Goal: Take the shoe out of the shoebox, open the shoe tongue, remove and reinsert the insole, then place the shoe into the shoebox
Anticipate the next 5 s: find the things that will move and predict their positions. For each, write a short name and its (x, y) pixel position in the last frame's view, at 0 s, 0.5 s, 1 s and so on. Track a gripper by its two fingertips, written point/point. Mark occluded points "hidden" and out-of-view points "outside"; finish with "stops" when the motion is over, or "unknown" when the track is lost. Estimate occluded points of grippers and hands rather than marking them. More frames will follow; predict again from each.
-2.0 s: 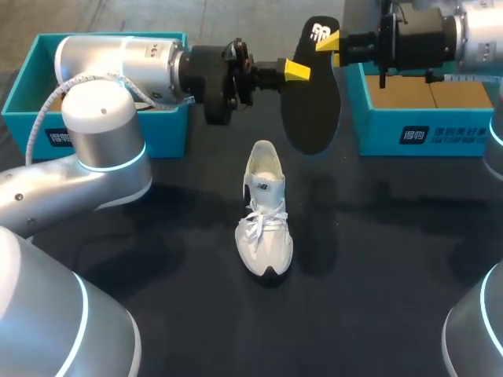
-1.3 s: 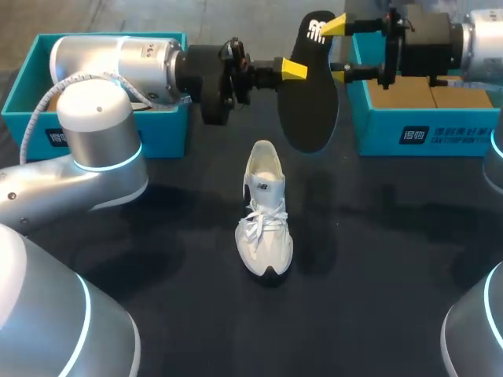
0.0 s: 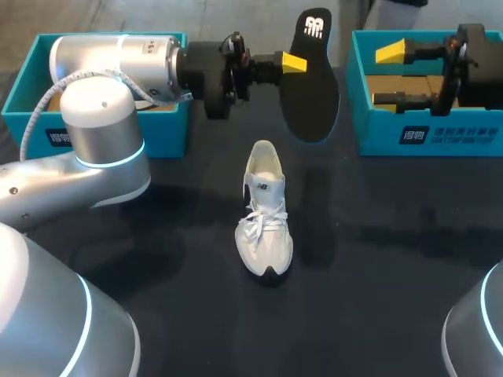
black and blue insole: (310, 79) (310, 79) (308, 79) (306, 72) (306, 59) (305, 55) (303, 60) (302, 65) (302, 72) (306, 79) (309, 82)
robot's left gripper: (306, 67)/(306, 70) (306, 67)/(306, 70) (302, 65)/(302, 68) (299, 66)/(299, 69) (300, 62)/(300, 65) (298, 64)/(299, 66) (297, 59)/(297, 59) (297, 60)/(297, 59) (297, 62)/(297, 59) (302, 68)/(301, 65) (304, 69)/(304, 67)
robot's right gripper: (375, 60)/(372, 98) (375, 60)/(372, 98) (375, 60)/(373, 98) (375, 60)/(373, 98) (375, 60)/(373, 98) (375, 60)/(373, 98) (375, 60)/(373, 98) (375, 60)/(373, 98) (375, 60)/(373, 98) (365, 50)/(373, 89) (346, 25)/(371, 66)

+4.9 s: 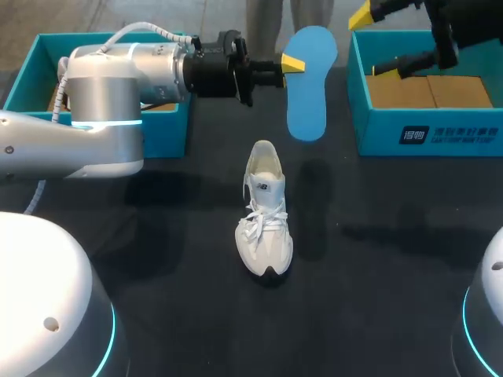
robot's right gripper: (350, 29)/(372, 70) (329, 19)/(367, 56) (303, 15)/(353, 40) (283, 25)/(340, 34) (281, 28)/(340, 28) (283, 24)/(341, 30) (309, 33)/(363, 47) (334, 45)/(381, 67) (344, 63)/(377, 93) (355, 71)/(368, 103) (364, 70)/(359, 103)

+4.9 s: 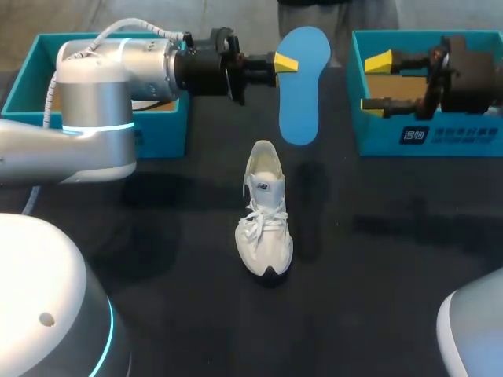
black and blue insole: (301, 83) (299, 73) (296, 62) (297, 57) (300, 56) (302, 55) (302, 59) (298, 66) (298, 69) stops
robot's left gripper: (297, 69)/(297, 66) (297, 68)/(297, 65) (290, 57)/(290, 56) (291, 56)/(290, 56) (293, 61)/(293, 62) (301, 68)/(301, 71) (294, 64)/(294, 67) stops
robot's right gripper: (364, 69)/(361, 103) (361, 68)/(358, 102) (361, 67)/(357, 101) (361, 67)/(357, 101) (361, 67)/(357, 101) (361, 67)/(357, 101) (361, 67)/(357, 101) (361, 67)/(357, 101) (361, 67)/(357, 101) (350, 62)/(349, 97) (324, 47)/(329, 87)

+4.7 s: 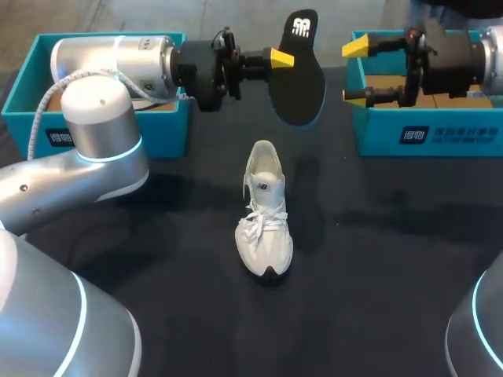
black and blue insole: (298, 72) (297, 73) (297, 74) (298, 74) (297, 76) (305, 77) (315, 75) (322, 68) (319, 60) (312, 58) (310, 61)
robot's left gripper: (293, 63)/(293, 65) (293, 63)/(293, 65) (293, 63)/(293, 65) (293, 63)/(293, 65) (293, 62)/(293, 66) (293, 46)/(294, 80) (290, 47)/(291, 86) (266, 58)/(264, 95) (246, 64)/(236, 97) (245, 74)/(230, 103) (247, 74)/(231, 103)
robot's right gripper: (341, 55)/(342, 93) (313, 45)/(319, 84) (298, 61)/(303, 86) (293, 74)/(295, 86) (291, 80)/(291, 82) (299, 79)/(299, 81) (308, 78)/(308, 80) (318, 78)/(318, 79) (314, 67)/(314, 68) (305, 72)/(306, 73) (303, 73)/(304, 73)

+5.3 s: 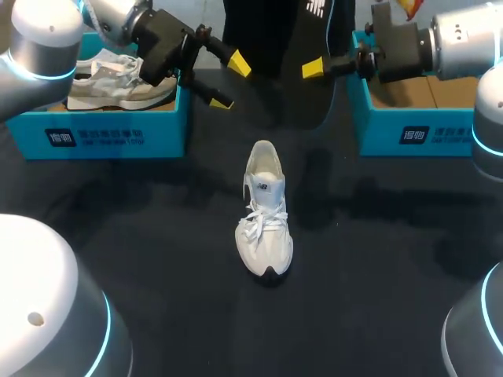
black and blue insole: (310, 61) (308, 57) (306, 52) (290, 56) (288, 59) (281, 68) (272, 83) (272, 97) (275, 103) (276, 108) (276, 113)
robot's left gripper: (247, 74)/(231, 103) (247, 76)/(231, 105) (239, 72)/(222, 100) (237, 87)/(219, 113) (232, 98)/(214, 123) (231, 107)/(211, 131) (229, 122)/(208, 147) (232, 129)/(211, 153) (230, 133)/(209, 157) (232, 136)/(212, 160) (231, 137)/(211, 161)
robot's right gripper: (303, 73)/(304, 74) (306, 70)/(306, 71) (301, 66)/(301, 66) (284, 75)/(285, 75) (282, 77)/(282, 77) (276, 85)/(276, 85) (267, 104)/(267, 103) (266, 118)/(266, 117) (271, 122)/(271, 122) (271, 127)/(271, 127) (271, 132)/(271, 132)

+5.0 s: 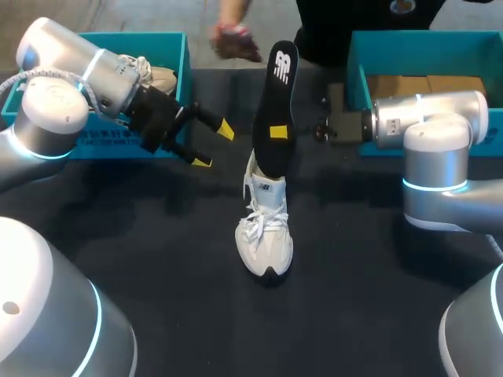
black and blue insole: (276, 113) (276, 112) (271, 103) (266, 104) (262, 109) (262, 113) (262, 121) (261, 131) (260, 142) (262, 145) (264, 146)
robot's right gripper: (271, 132)/(271, 132) (270, 131)/(270, 130) (267, 122)/(267, 122) (261, 123)/(261, 123) (256, 129)/(256, 128) (259, 132)/(259, 132) (258, 139)/(258, 139) (257, 151)/(258, 150) (257, 162)/(257, 162) (255, 168)/(255, 167) (252, 162)/(253, 160)

